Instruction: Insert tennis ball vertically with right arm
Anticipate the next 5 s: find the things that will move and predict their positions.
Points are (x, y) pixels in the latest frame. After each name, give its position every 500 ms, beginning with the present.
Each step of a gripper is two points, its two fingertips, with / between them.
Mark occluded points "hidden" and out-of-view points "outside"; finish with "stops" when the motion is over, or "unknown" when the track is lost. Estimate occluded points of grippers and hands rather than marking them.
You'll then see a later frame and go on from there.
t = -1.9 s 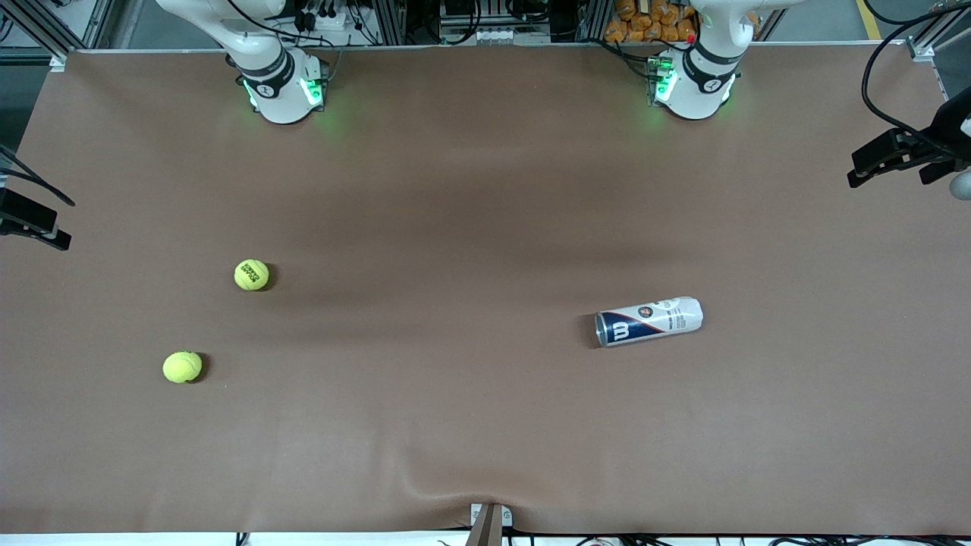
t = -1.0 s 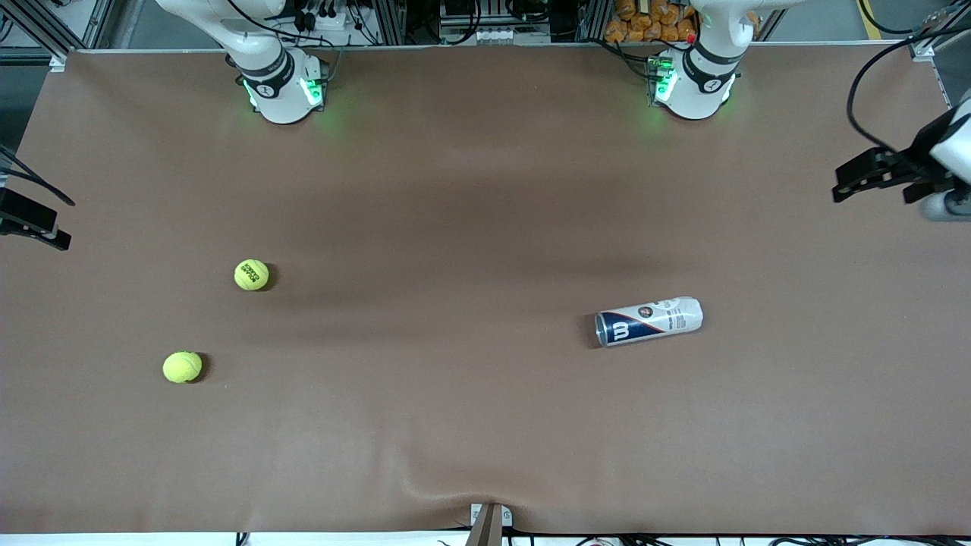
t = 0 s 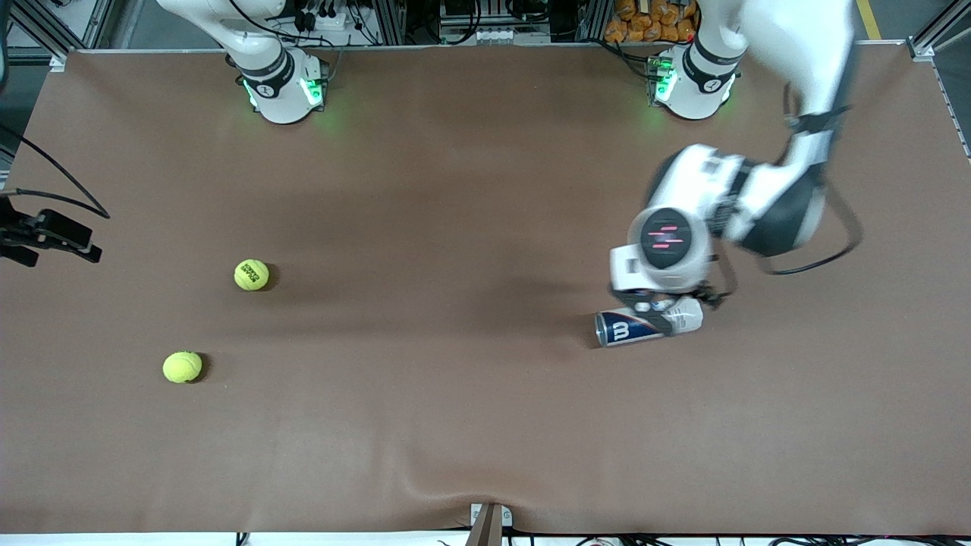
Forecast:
white and blue tennis ball can: (648, 322) (648, 322) (648, 324) (648, 326) (648, 328) (648, 331) (649, 333) (648, 336) (645, 332) (608, 325) (565, 322)
robot's left gripper: (665, 267)/(706, 296) (632, 294)/(659, 325) (629, 307)/(653, 340) (623, 312)/(645, 344) (620, 317)/(641, 350) (622, 321)/(642, 354) (625, 326)/(641, 354) (624, 332)/(639, 357) (617, 331)/(636, 357) (584, 305)/(610, 331) (559, 313)/(594, 337)
robot's right gripper: (38, 261)/(97, 257) (91, 283)/(141, 282) (144, 271)/(188, 269) (174, 273)/(215, 270) (194, 275)/(233, 273) (200, 276)/(239, 273) (218, 269)/(255, 267) (227, 274)/(263, 272) (235, 270)/(269, 269) stops

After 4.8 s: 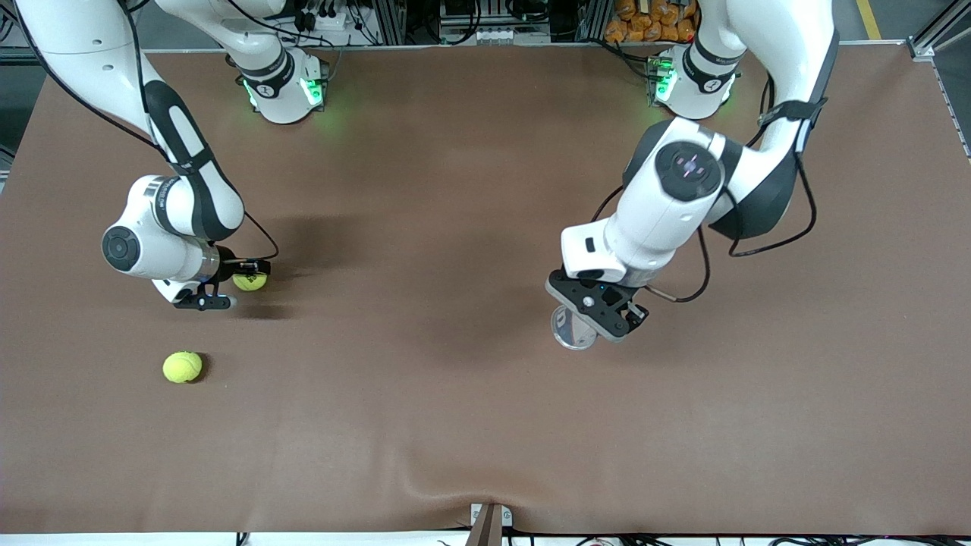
yellow tennis ball with black logo: (250, 275) (233, 271) (216, 267) (209, 262) (226, 260) (234, 259) (234, 259) (234, 260) (237, 261) (262, 260) (321, 279)
white and blue tennis ball can: (584, 320) (535, 324) (485, 329) (479, 345) (467, 346) (459, 346) stops
robot's left gripper: (568, 306)/(599, 330) (536, 329)/(574, 351) (454, 331)/(489, 351) (455, 354)/(485, 372) (441, 351)/(471, 370) (429, 345)/(457, 365) stops
robot's right gripper: (243, 269)/(267, 269) (236, 270)/(260, 269) (210, 262)/(237, 260) (202, 259)/(232, 258) (231, 255)/(262, 256) (230, 256)/(261, 257) (229, 256)/(261, 257) (229, 257)/(260, 259) (229, 257)/(260, 259) (250, 256)/(282, 259) (336, 252)/(367, 259)

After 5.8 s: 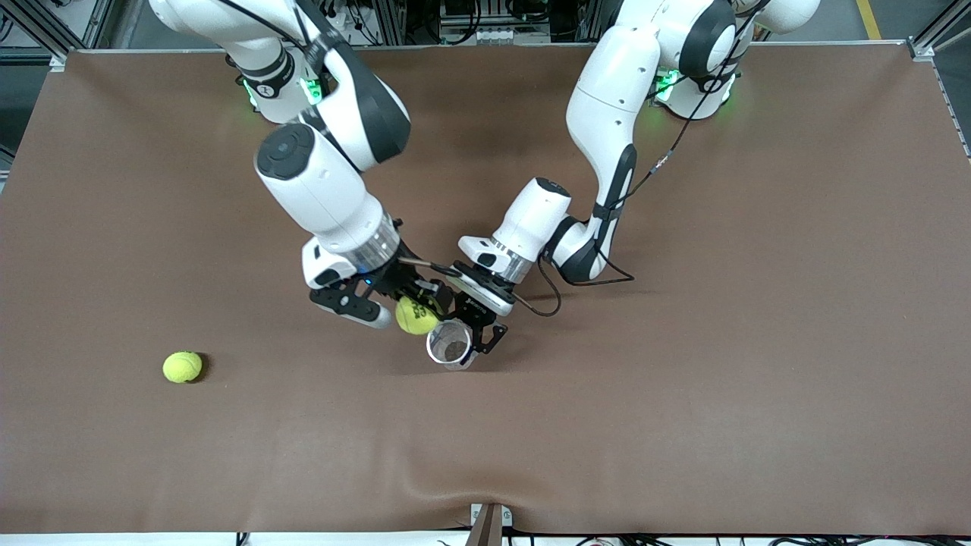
yellow tennis ball with black logo: (417, 314) (439, 340) (444, 344) stops
robot's right gripper: (414, 307)/(443, 316) (434, 336)/(464, 344) (439, 338)/(467, 346) (437, 337)/(465, 345) (431, 332)/(472, 345) (426, 333)/(468, 346) (404, 323)/(447, 338) (368, 344)/(393, 348) (219, 371)/(240, 369) (126, 372)/(175, 364) (141, 363)/(186, 356)

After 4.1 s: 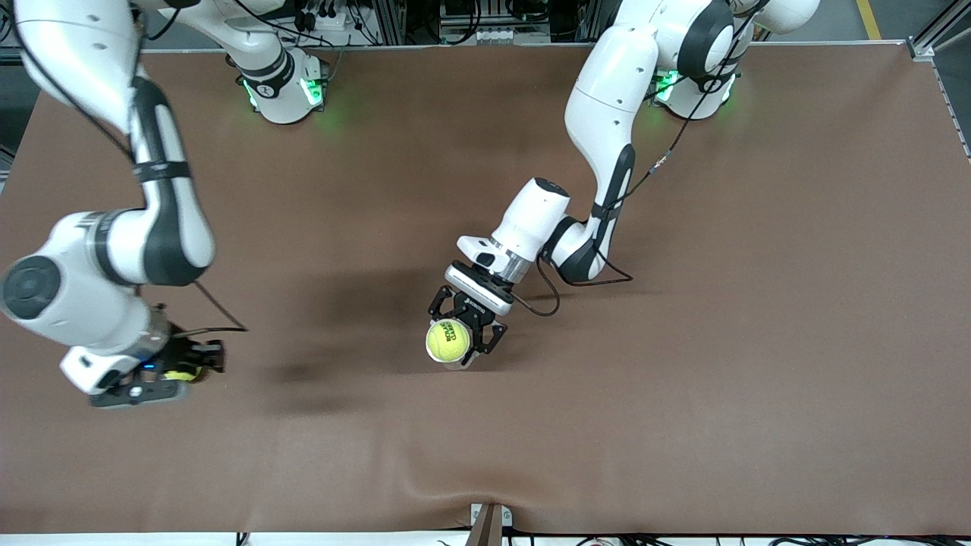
plain yellow tennis ball: (182, 367) (182, 367) (182, 367) (182, 367) (182, 367) (181, 368) (187, 362) (239, 349) (324, 339) (410, 329) (437, 330)
robot's right gripper: (195, 371)/(218, 368) (124, 370)/(173, 361) (146, 363)/(190, 356) (152, 366)/(195, 359) (156, 367)/(198, 361) (165, 367)/(195, 363) (167, 360)/(197, 356) (220, 336)/(255, 335) (337, 303)/(371, 312) (421, 315)/(453, 328) (425, 320)/(456, 333)

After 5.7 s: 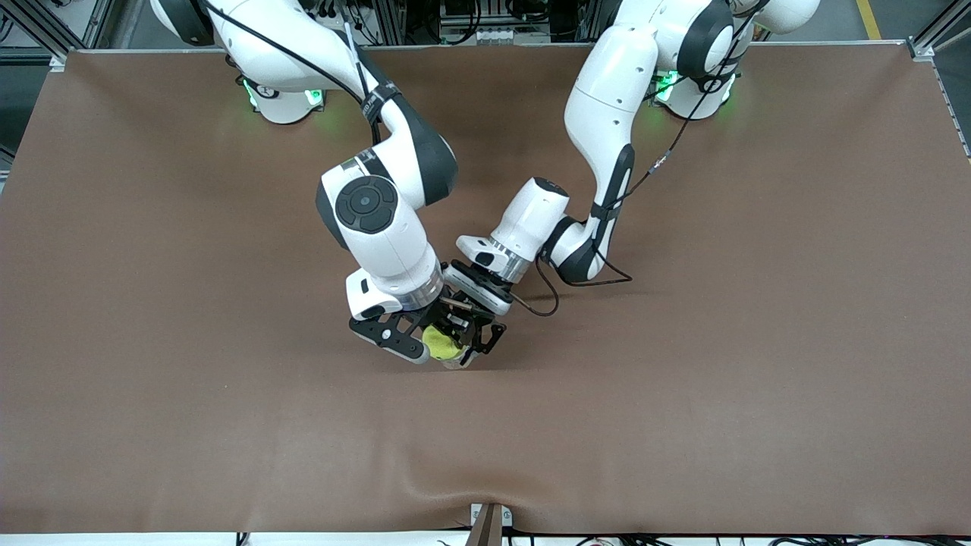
robot's left gripper: (428, 342)/(459, 364) (427, 342)/(460, 364) (426, 338)/(463, 365) (421, 337)/(459, 365) (406, 333)/(447, 363) (396, 328)/(440, 360) (406, 319)/(456, 347) (510, 314)/(567, 330) (681, 306)/(740, 304) (779, 233)/(838, 226) (821, 178)/(884, 168)
robot's right gripper: (430, 330)/(460, 343) (425, 329)/(465, 346) (420, 330)/(463, 348) (277, 317)/(330, 328) (105, 274)/(167, 271) (42, 231)/(107, 225) (69, 229)/(131, 221) stops

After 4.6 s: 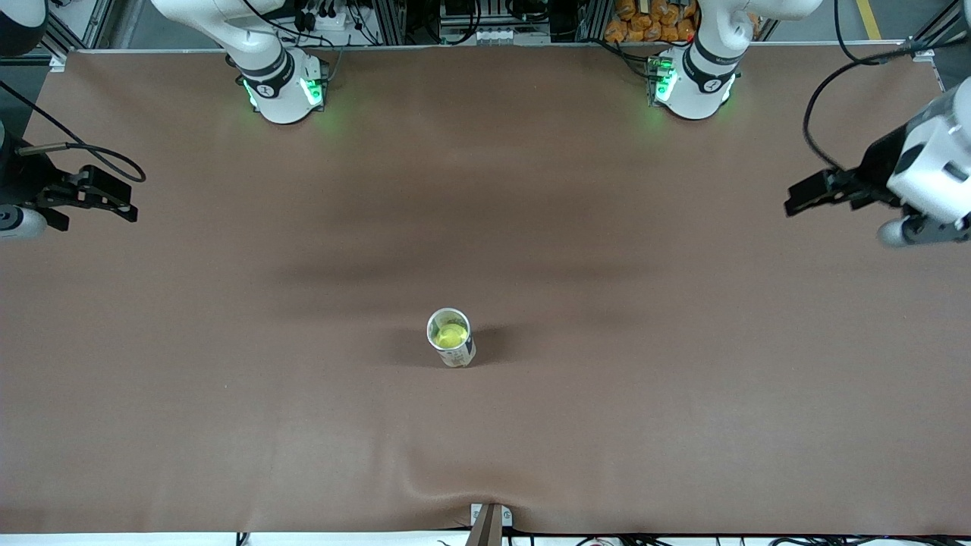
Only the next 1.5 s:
robot's left gripper: (789, 212)/(848, 204) (828, 169)/(891, 159) (818, 167)/(878, 159) (810, 181)/(871, 173)

